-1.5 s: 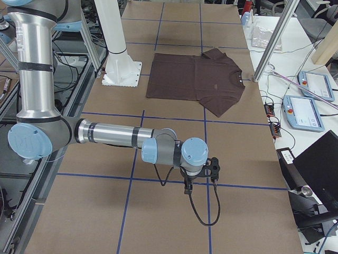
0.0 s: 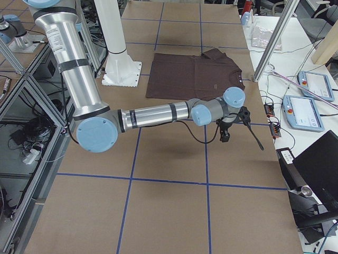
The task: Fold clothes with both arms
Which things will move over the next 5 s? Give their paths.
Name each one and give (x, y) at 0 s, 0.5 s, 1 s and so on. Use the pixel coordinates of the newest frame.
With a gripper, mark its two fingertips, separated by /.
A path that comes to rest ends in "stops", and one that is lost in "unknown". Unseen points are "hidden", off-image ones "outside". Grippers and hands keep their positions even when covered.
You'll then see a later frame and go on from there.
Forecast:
robot's right gripper: (219, 121)/(223, 136) (228, 105)/(230, 117) (221, 107)/(223, 118) (219, 110)/(221, 121) (217, 109)/(219, 120) (217, 112)/(218, 119) (218, 113)/(218, 115) (220, 106)/(220, 106) (221, 88)/(221, 88) (217, 81)/(217, 81) (216, 79)/(216, 81)

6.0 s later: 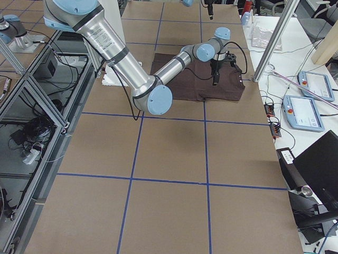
robot's left gripper: (212, 14)/(211, 18) (212, 32)/(213, 36) (216, 41)/(216, 46) (217, 45)/(218, 50) (216, 46)/(217, 52) (216, 47)/(217, 52) (217, 48)/(217, 51) (217, 50)/(217, 50) (218, 50)/(218, 50) (223, 57)/(223, 57) (218, 66)/(219, 67)
robot's right gripper: (213, 75)/(215, 85) (204, 78)/(205, 89) (201, 81)/(203, 92) stops

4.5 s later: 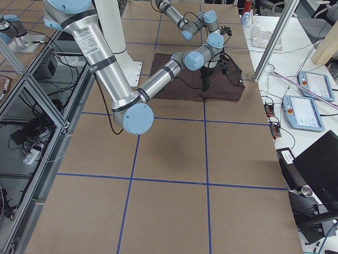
robot's left gripper: (223, 58)/(223, 58) (218, 66)/(219, 67) (214, 62)/(215, 66) (202, 47)/(202, 52) (196, 40)/(195, 45) stops
robot's right gripper: (202, 79)/(203, 91) (201, 80)/(203, 92) (200, 79)/(201, 91) (182, 82)/(181, 94) (162, 83)/(158, 94) (153, 89)/(149, 99) (151, 92)/(148, 101) (149, 91)/(145, 100) (147, 93)/(145, 99) (147, 94)/(146, 97) (146, 94)/(146, 94)

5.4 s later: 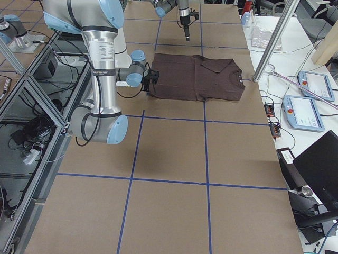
dark brown T-shirt: (195, 78) (195, 78) (195, 78) (195, 78) (195, 78) (195, 78) (195, 77) (187, 76) (177, 74) (185, 74) (193, 75)
robot's left gripper: (189, 38)/(190, 42) (170, 40)/(173, 44) (158, 50)/(162, 54) (156, 52)/(159, 57) (156, 53)/(159, 57) (155, 54)/(157, 56) (155, 54)/(155, 54) (147, 49)/(147, 49) (135, 44)/(135, 44) (152, 39)/(152, 39) (178, 39)/(178, 39)
robot's right gripper: (147, 91)/(147, 92) (150, 90)/(150, 90) (151, 90)/(151, 90) (151, 89)/(151, 90) (151, 89)/(151, 89) (151, 89)/(151, 89) (151, 89)/(151, 89) (143, 84)/(143, 84) (132, 79)/(132, 79) (154, 80)/(154, 80) (186, 80)/(186, 80)

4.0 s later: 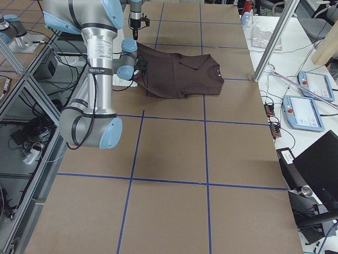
dark brown T-shirt: (177, 74) (185, 74) (192, 75) (197, 75) stops
robot's left gripper: (135, 44)/(135, 44) (151, 39)/(151, 39) (178, 39)/(178, 39) (196, 41)/(196, 41) (203, 46)/(203, 46) (209, 46)/(209, 46) (210, 46)/(210, 46) (209, 44)/(211, 47) (208, 42)/(212, 46) stops
robot's right gripper: (132, 79)/(132, 79) (153, 80)/(153, 80) (185, 80)/(185, 80) (210, 83)/(210, 83) (219, 82)/(219, 83) (222, 83)/(222, 83) (223, 84)/(223, 84) (221, 80)/(219, 87) (198, 83)/(196, 94) (184, 89)/(182, 100) (183, 96)/(183, 98)

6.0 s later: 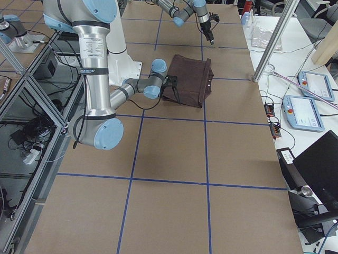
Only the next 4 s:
dark brown T-shirt: (187, 81) (176, 84) (166, 88) (164, 88) (164, 88) (164, 88) (164, 88) (164, 87) (168, 84)
robot's left gripper: (208, 41)/(212, 45) (209, 41)/(212, 44) (207, 41)/(211, 45) (184, 49)/(190, 52) (163, 57)/(170, 61) (162, 60)/(168, 63) (163, 61)/(167, 64) (166, 62)/(166, 62) (175, 58)/(176, 58)
robot's right gripper: (163, 95)/(163, 95) (139, 95)/(139, 95) (132, 90)/(131, 94) (151, 77)/(150, 89) (158, 73)/(157, 85) stops

